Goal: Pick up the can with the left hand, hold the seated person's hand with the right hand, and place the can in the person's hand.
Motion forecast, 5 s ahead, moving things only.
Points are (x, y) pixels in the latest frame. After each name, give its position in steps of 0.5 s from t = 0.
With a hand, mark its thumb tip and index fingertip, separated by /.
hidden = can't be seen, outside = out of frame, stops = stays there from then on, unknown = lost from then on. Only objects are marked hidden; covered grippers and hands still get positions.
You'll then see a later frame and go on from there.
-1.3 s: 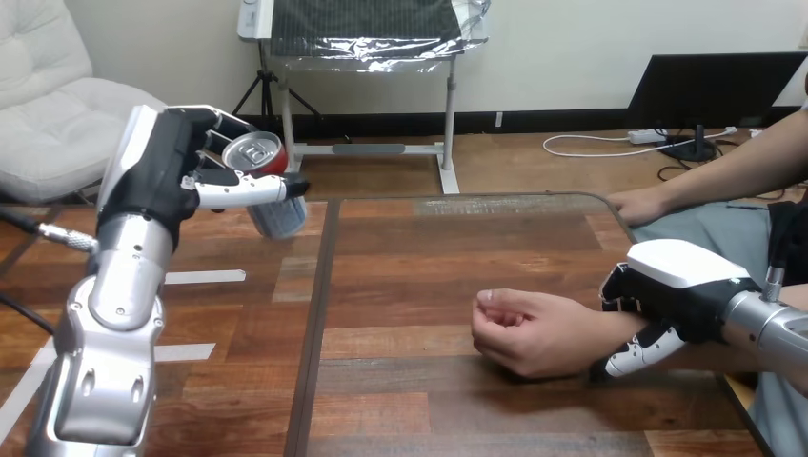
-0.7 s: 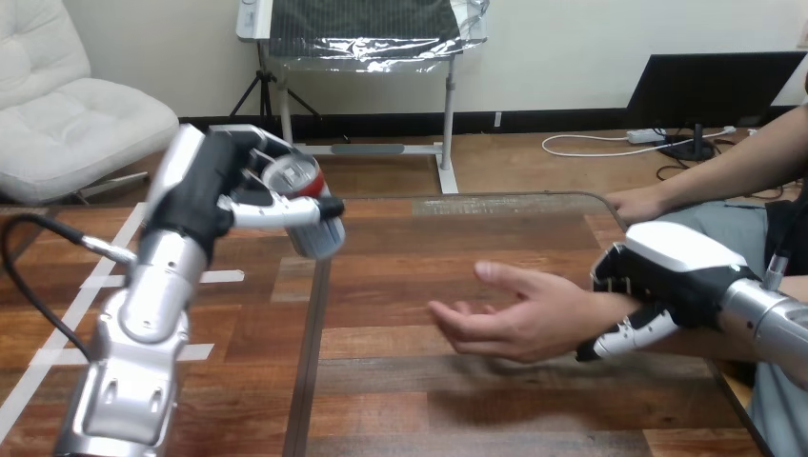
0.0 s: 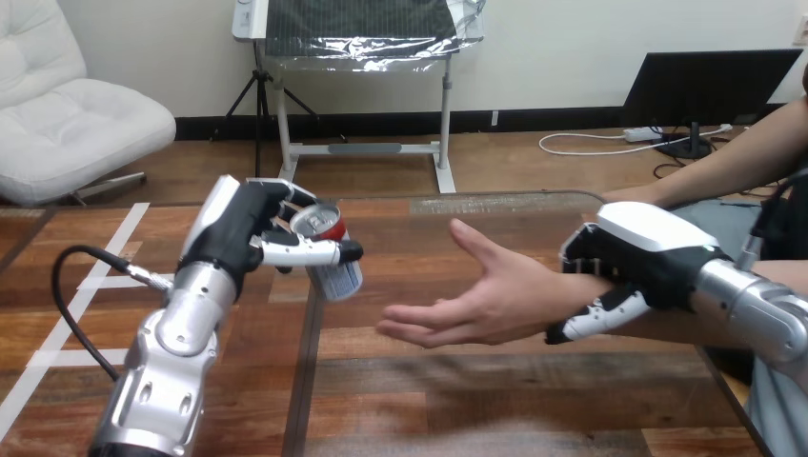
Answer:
red and silver drink can: (327, 251) (343, 261) (360, 268) (377, 261) (391, 246) (401, 232) (410, 223) (414, 221) (414, 226) (417, 231) (419, 236)
left robot hand: (361, 250)/(321, 203) (376, 260)/(338, 216) (392, 268)/(357, 225) (412, 264)/(378, 220) (426, 252)/(393, 205) (438, 238)/(404, 189) (447, 229)/(414, 179) (460, 214)/(430, 169) (484, 189)/(451, 154) (480, 169)/(435, 135) (464, 167)/(419, 140)
right robot hand: (547, 337)/(563, 271) (524, 334)/(541, 269) (502, 332)/(520, 267) (492, 331)/(510, 264) (492, 325)/(510, 259) (495, 322)/(514, 257) (498, 319)/(517, 256) (496, 314)/(516, 255) (489, 309)/(504, 253) (487, 301)/(482, 226) (487, 301)/(473, 223)
person's hand, left in image: (452, 223)/(383, 312) (428, 218)/(357, 315) (408, 212)/(335, 312) (403, 206)/(335, 281) (411, 201)/(353, 262) (421, 189)/(367, 249) (430, 180)/(376, 241) (434, 178)/(381, 236) (434, 186)/(380, 236) (440, 195)/(381, 239) (439, 199)/(381, 243)

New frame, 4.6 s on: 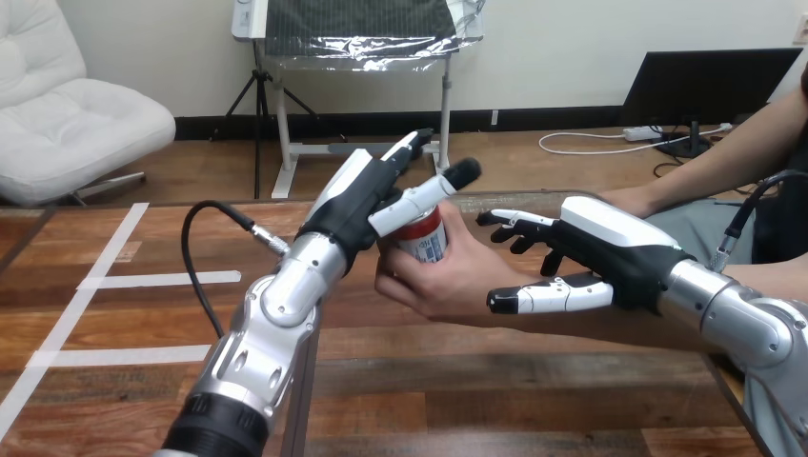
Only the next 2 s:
left robot hand: (478, 165)/(431, 131) (461, 168)/(417, 143) (434, 170)/(404, 146) (407, 173)/(392, 148) (391, 174)/(385, 150)
right robot hand: (487, 300)/(477, 220) (487, 302)/(472, 223) (514, 282)/(484, 205) (540, 263)/(496, 188) (555, 251)/(502, 177)

